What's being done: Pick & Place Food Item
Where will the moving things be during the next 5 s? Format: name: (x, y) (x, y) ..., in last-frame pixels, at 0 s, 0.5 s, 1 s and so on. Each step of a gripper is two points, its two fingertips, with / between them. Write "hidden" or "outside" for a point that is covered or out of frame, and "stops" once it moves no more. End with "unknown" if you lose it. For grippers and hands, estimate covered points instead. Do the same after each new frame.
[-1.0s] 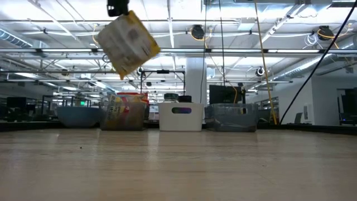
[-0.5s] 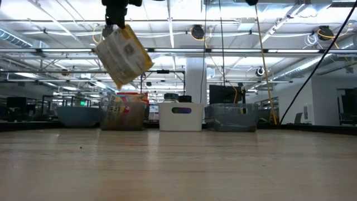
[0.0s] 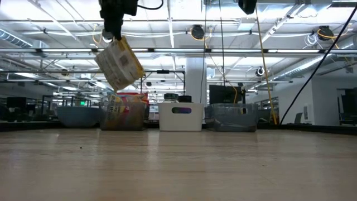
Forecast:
yellow and white snack pouch: (119, 64) (117, 72) (119, 87) (119, 102) (120, 105) stops
robot's left gripper: (117, 39)/(117, 39) (116, 47)/(116, 47) (120, 61)/(120, 61) (122, 75)/(122, 75) (125, 78)/(125, 78) (127, 87)/(127, 86) (126, 88)/(126, 86) (144, 66)/(145, 63) (150, 10)/(151, 4) outside outside
robot's right gripper: outside outside outside/(214, 0) outside/(214, 1) outside/(216, 5) outside/(215, 5) outside/(215, 5) outside/(215, 5) outside/(215, 1) outside outside

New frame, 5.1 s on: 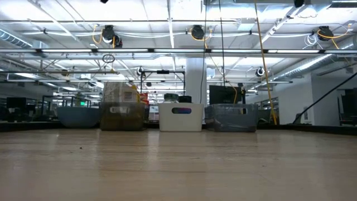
robot's left gripper: outside outside (97, 3)/(97, 3) (83, 21)/(83, 21) (92, 54)/(92, 53) (96, 61)/(96, 61) (96, 64)/(96, 61) stops
robot's right gripper: outside (263, 14)/(263, 14) (283, 37)/(283, 37) (273, 57)/(273, 57) (270, 71)/(270, 71) (271, 81)/(271, 81) stops

